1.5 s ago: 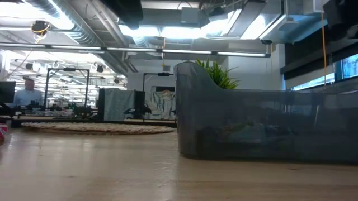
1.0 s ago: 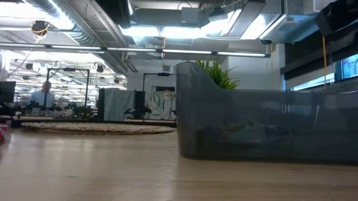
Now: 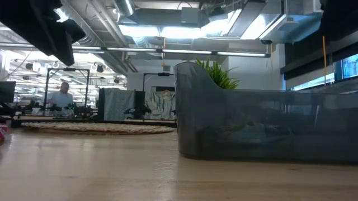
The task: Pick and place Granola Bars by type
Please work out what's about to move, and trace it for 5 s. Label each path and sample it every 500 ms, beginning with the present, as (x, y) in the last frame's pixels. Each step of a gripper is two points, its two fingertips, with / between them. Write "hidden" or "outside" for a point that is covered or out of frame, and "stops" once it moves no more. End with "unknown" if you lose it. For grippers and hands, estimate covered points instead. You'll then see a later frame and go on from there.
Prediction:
red granola bar: (2, 134) (3, 134) (3, 134) (3, 135) (5, 125) (6, 115) (7, 109) hidden hidden hidden hidden
robot's left gripper: (72, 65)/(54, 56) (53, 67)/(14, 48) (28, 75)/outside (6, 108)/outside outside outside (29, 90)/(11, 86) outside outside outside outside
robot's right gripper: (325, 25)/(322, 36) (320, 19)/(317, 32) (308, 11)/(307, 26) (301, 4)/(300, 20) (300, 1)/(300, 19) (300, 0)/(300, 18) outside outside outside outside outside

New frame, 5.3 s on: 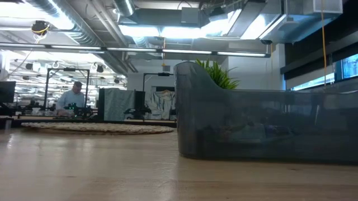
red granola bar: hidden hidden (281, 15) (348, 26) hidden hidden hidden hidden hidden hidden hidden
robot's left gripper: outside outside (135, 0)/outside (58, 80)/(58, 63) outside outside outside outside outside outside outside
robot's right gripper: outside outside outside outside outside outside outside outside outside (349, 41)/(333, 57) outside

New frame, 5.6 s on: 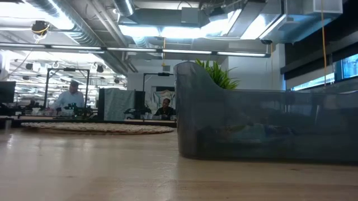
blue and yellow granola bar: hidden hidden hidden hidden hidden hidden (248, 57) (272, 119) (274, 126) (275, 134) (276, 136)
robot's left gripper: outside outside outside outside outside (133, 19)/outside (83, 73)/(80, 61) (83, 73)/(79, 62) (90, 59)/(81, 43) outside (93, 3)/outside
robot's right gripper: outside outside outside outside outside outside (255, 71)/(252, 81) (277, 126)/(272, 128) (282, 101)/(274, 108) outside/(243, 8) outside/(255, 11)

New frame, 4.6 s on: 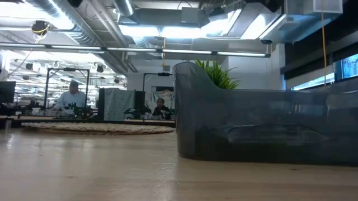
robot's left gripper: outside (92, 12)/outside (88, 38)/(86, 27) (95, 53)/(94, 43) (99, 58)/(97, 48) (99, 60)/(99, 51) stops
robot's right gripper: outside/(246, 4) (265, 2)/(260, 13) (280, 16)/(276, 26) (290, 10)/(284, 21) (294, 17)/(289, 27) (287, 29)/(282, 38) (282, 37)/(278, 46) stops

